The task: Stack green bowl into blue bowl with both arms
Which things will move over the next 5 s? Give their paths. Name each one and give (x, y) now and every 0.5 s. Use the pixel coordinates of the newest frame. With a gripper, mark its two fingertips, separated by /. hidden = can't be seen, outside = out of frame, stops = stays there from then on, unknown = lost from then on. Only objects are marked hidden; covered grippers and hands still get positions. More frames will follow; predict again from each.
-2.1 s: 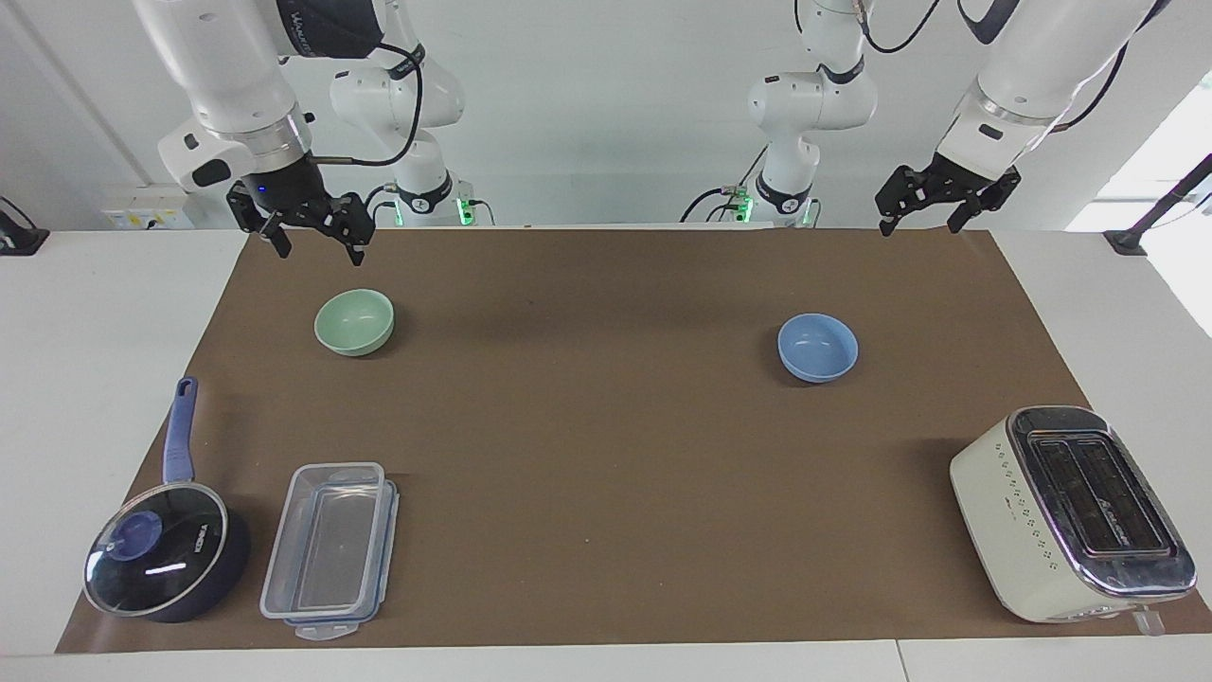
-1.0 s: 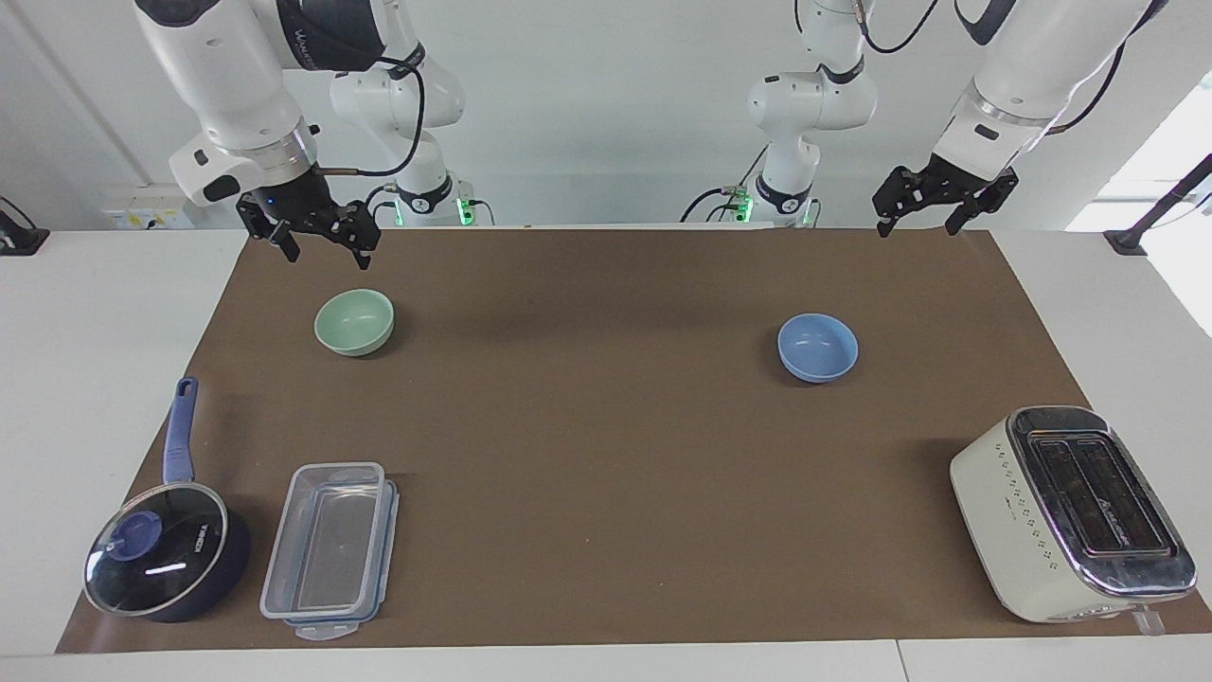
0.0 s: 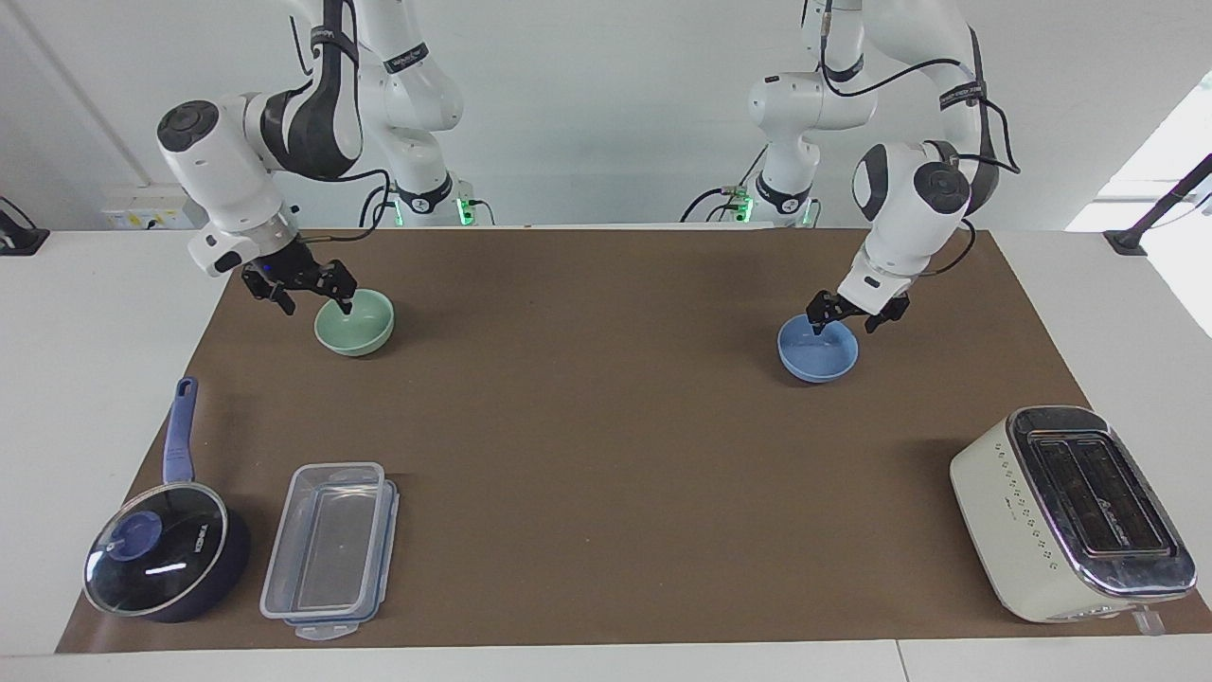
green bowl: (354, 322) (354, 322) (354, 322) (343, 325) (349, 317) (376, 309) (460, 301) (545, 299) (589, 312) (601, 322) (606, 325)
blue bowl: (818, 347) (818, 347) (818, 347) (812, 348) (779, 345) (645, 332) (604, 336) stops
robot's left gripper: (819, 332)/(867, 330) (816, 338)/(863, 337) (817, 345)/(858, 345) (841, 350)/(849, 350) (831, 348)/(833, 348) (672, 331)/(674, 331) (637, 339)/(639, 339) (633, 337)/(668, 337) (781, 319)/(834, 316) (898, 260)/(959, 259) (914, 255)/(978, 253)
robot's right gripper: (294, 311)/(347, 310) (300, 334)/(349, 336) (304, 334)/(351, 335) (301, 334)/(319, 332) (312, 324)/(315, 324) (334, 317)/(337, 317) (420, 304)/(423, 304) (509, 302)/(512, 302) (554, 320)/(557, 320) (563, 331)/(566, 330) (565, 333)/(568, 333)

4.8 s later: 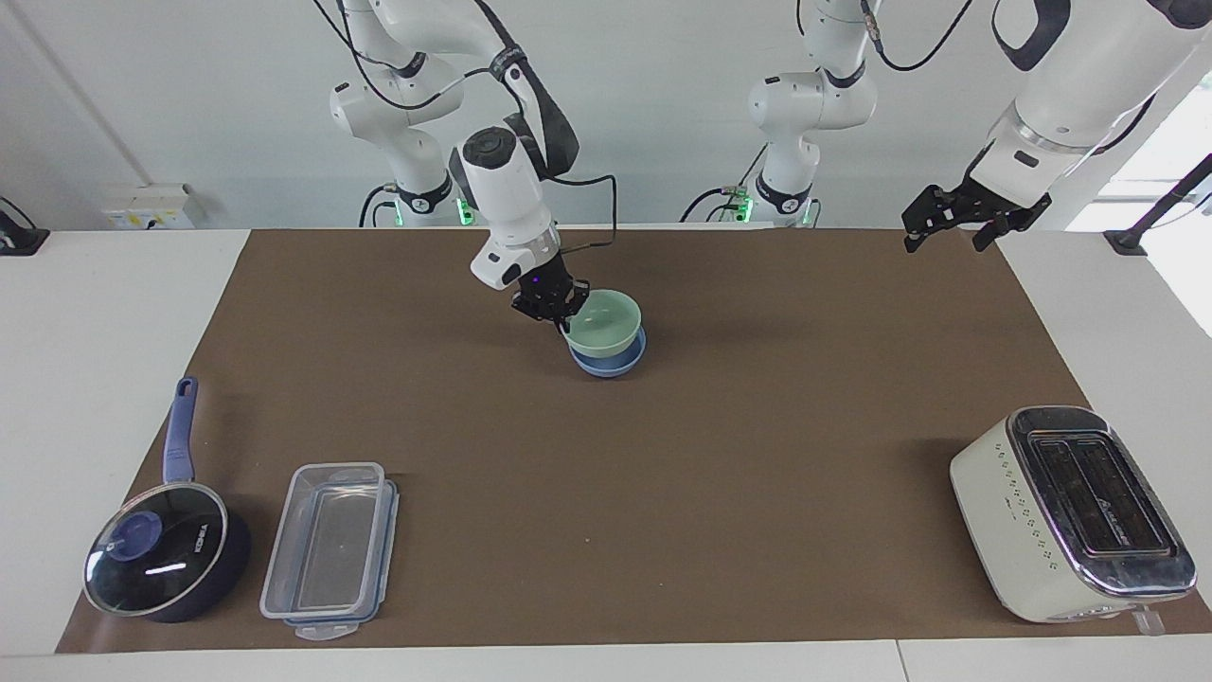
robot's right gripper: (563, 331)/(566, 331) (573, 333)/(575, 332) (572, 333)/(574, 333) (562, 335)/(581, 332) (501, 322)/(551, 319) (397, 314)/(451, 315) (325, 308)/(386, 316) (299, 298)/(364, 308) (285, 281)/(352, 288) stops

